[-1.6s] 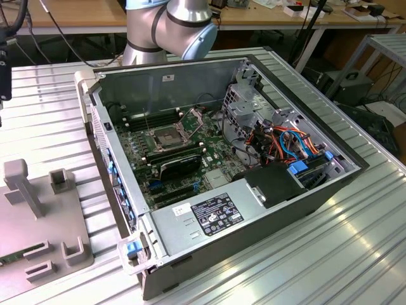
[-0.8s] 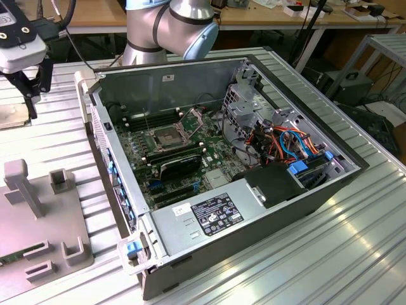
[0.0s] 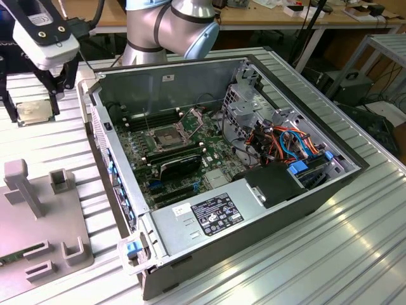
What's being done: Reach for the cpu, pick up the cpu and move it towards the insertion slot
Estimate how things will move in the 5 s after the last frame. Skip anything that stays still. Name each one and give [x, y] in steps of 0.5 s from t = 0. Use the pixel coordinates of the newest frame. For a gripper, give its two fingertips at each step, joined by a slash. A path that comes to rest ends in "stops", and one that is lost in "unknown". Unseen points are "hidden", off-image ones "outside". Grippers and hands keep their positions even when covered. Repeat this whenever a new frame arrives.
square silver CPU chip: [35, 112] [46, 110] [58, 108] [68, 106] [79, 104] [90, 102] [96, 101] [100, 101] [101, 101] [105, 100] [115, 99]
gripper: [57, 116]/[22, 122] [69, 114]/[35, 120] [80, 112]/[47, 117] [89, 111]/[57, 116] [98, 109]/[68, 114] [108, 107]/[79, 112] [115, 106]/[87, 110] [116, 106]/[87, 110] [116, 106]/[87, 110] [119, 105]/[91, 110] [128, 104]/[100, 108]

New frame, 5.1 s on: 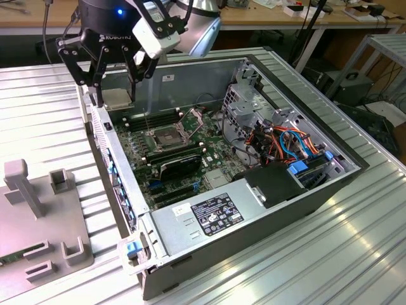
square silver CPU chip: [117, 98] [127, 97] [140, 95] [151, 94] [158, 92] [166, 91] [174, 90] [179, 89] stops
gripper: [130, 104]/[102, 108] [140, 102]/[113, 106] [155, 100]/[130, 103] [163, 98]/[138, 102] [170, 97]/[146, 101] [175, 96]/[152, 100] [184, 95]/[162, 98] [189, 94]/[168, 97] stops

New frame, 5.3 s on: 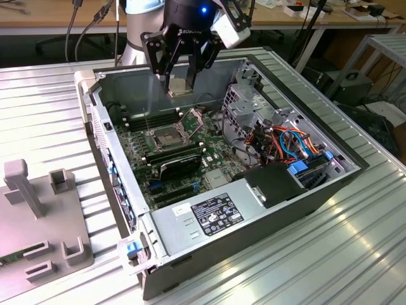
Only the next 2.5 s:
square silver CPU chip: [180, 88] [178, 84] [176, 81] [177, 81] [174, 78] [170, 74]
gripper: [188, 92]/[166, 95] [186, 89]/[166, 93] [185, 85]/[164, 89] [185, 85]/[165, 88] [183, 84]/[164, 88] [178, 79]/[159, 82]

